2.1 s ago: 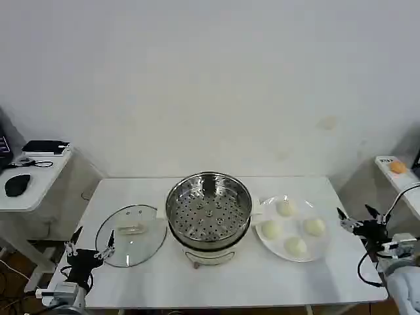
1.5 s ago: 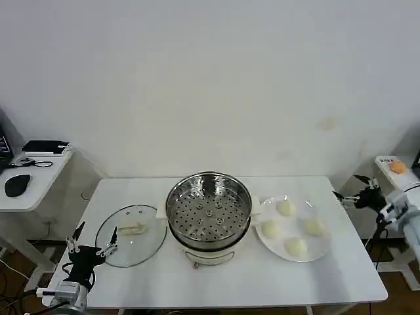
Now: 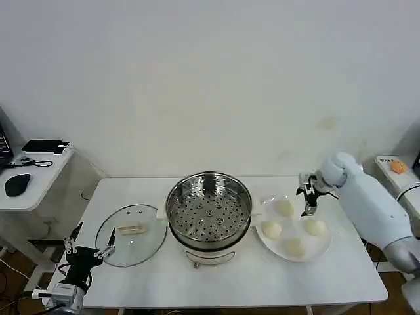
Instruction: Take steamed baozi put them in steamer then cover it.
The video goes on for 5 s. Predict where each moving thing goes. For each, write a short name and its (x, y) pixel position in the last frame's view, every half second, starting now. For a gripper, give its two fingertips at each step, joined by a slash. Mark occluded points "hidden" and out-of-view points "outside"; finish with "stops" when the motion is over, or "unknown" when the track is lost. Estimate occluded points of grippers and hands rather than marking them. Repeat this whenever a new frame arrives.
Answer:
white baozi: (285, 208) (285, 208) (285, 208) (285, 208) (284, 198) (272, 179) (246, 162) (230, 166) (219, 175) (207, 185) (207, 187)
robot's left gripper: (87, 221)/(115, 226) (88, 223)/(116, 229) (89, 224)/(117, 229) (90, 225)/(117, 231) (91, 225)/(118, 230) (87, 225)/(115, 230) (85, 227)/(113, 232) (84, 231)/(113, 236) (84, 233)/(112, 238) (85, 235)/(113, 240) (85, 238)/(112, 242)
robot's right gripper: (297, 216)/(293, 198) (291, 216)/(288, 198) (287, 218)/(285, 201) (286, 216)/(285, 202) (288, 206)/(287, 192) (264, 177)/(262, 162) (243, 171)/(234, 156) (238, 170)/(223, 162) (224, 178)/(208, 173) (214, 192)/(198, 187) (212, 199)/(197, 193)

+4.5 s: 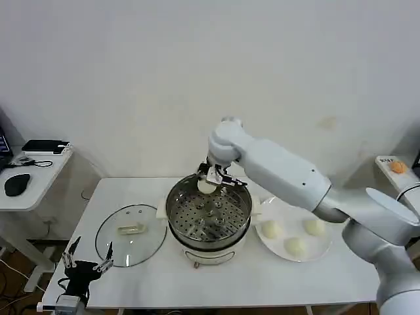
robot's left gripper: (85, 235)/(113, 240) (85, 238)/(112, 242) (85, 238)/(112, 243) (86, 238)/(114, 242) (91, 235)/(118, 240) (94, 233)/(121, 238) (92, 234)/(119, 239) (91, 235)/(118, 240) stops
robot's right gripper: (214, 192)/(198, 187) (212, 199)/(197, 193) (216, 198)/(197, 190) (219, 187)/(200, 176) (238, 179)/(227, 159) (274, 193)/(269, 171) (279, 222)/(274, 202) (275, 238)/(270, 218) (273, 239)/(269, 220) (274, 240)/(270, 221) (272, 240)/(268, 223)

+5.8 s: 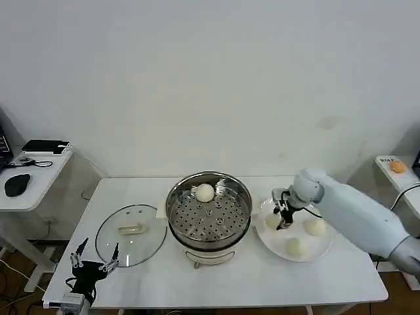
white baozi: (274, 221) (264, 186) (227, 180) (203, 195) (187, 207) (184, 211) stops
robot's left gripper: (92, 236)/(119, 240) (92, 234)/(119, 238) (91, 229)/(119, 234) (90, 229)/(119, 233) (91, 229)/(119, 233) (91, 229)/(119, 233) (91, 228)/(120, 232) (93, 229)/(121, 233) (92, 231)/(121, 235) stops
robot's right gripper: (276, 227)/(273, 213) (258, 192)/(254, 176) (222, 194)/(217, 179) (195, 210)/(191, 195) (185, 220)/(181, 206) (186, 222)/(181, 203) (203, 213)/(198, 193) (251, 203)/(246, 181) (291, 222)/(285, 201) (299, 246)/(292, 226) (299, 254)/(292, 234)

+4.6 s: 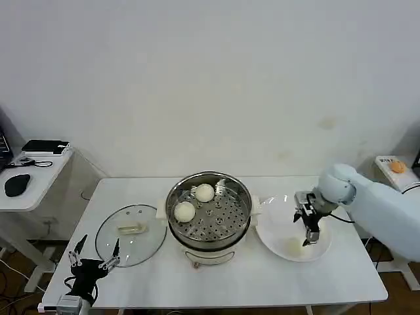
white baozi: (295, 246) (295, 246) (295, 246) (295, 246) (293, 238) (286, 218) (279, 198) (250, 190) (223, 198) (212, 212) (209, 224)
robot's right gripper: (300, 249)/(293, 229) (298, 255)/(291, 235) (298, 258)/(291, 238) (298, 258)/(292, 239) (301, 256)/(295, 240) (301, 243)/(296, 227) (282, 207)/(276, 190) (250, 195)/(242, 178) (225, 210)/(212, 196) (220, 224)/(204, 213) (216, 234)/(198, 225)

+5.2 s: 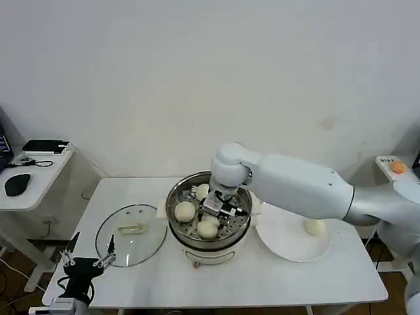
white baozi: (314, 226) (314, 226) (314, 226) (314, 226) (314, 226) (314, 226) (314, 226) (314, 226) (314, 226) (312, 225) (305, 209)
robot's left gripper: (83, 230)/(113, 232) (84, 230)/(114, 232) (89, 227)/(119, 230) (96, 225)/(125, 229) (98, 227)/(126, 231) (101, 229)/(128, 233) (99, 231)/(127, 235) (99, 233)/(127, 236) (100, 234)/(127, 237) (99, 234)/(126, 237) (100, 230)/(127, 234)
robot's right gripper: (217, 236)/(200, 227) (220, 238)/(198, 228) (228, 214)/(209, 199) (272, 199)/(262, 178) (301, 215)/(295, 196) (314, 233)/(308, 213) (319, 237)/(312, 218) (318, 237)/(312, 218) (316, 238)/(310, 220) (315, 235)/(311, 220) (308, 221)/(305, 207)

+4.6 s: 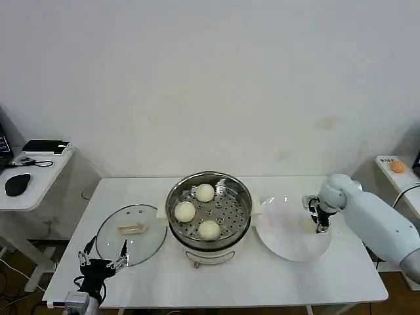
white baozi: (312, 225) (304, 205) (257, 190) (221, 180) (224, 190) (228, 200) (229, 203) stops
robot's left gripper: (99, 234)/(126, 237) (98, 230)/(126, 233) (96, 225)/(123, 229) (94, 222)/(123, 225) (96, 220)/(124, 223) (96, 221)/(124, 224) (95, 221)/(123, 224) (98, 226)/(126, 228) (100, 229)/(127, 232) (102, 225)/(129, 229) (98, 220)/(124, 227)
robot's right gripper: (315, 234)/(311, 220) (301, 214)/(297, 199) (250, 182)/(247, 165) (217, 197)/(213, 181) (223, 212)/(219, 196) (229, 217)/(223, 198) (229, 209)/(224, 190) (202, 159)/(205, 136) (228, 113)/(245, 93) (273, 153)/(295, 145) (303, 198)/(326, 196)

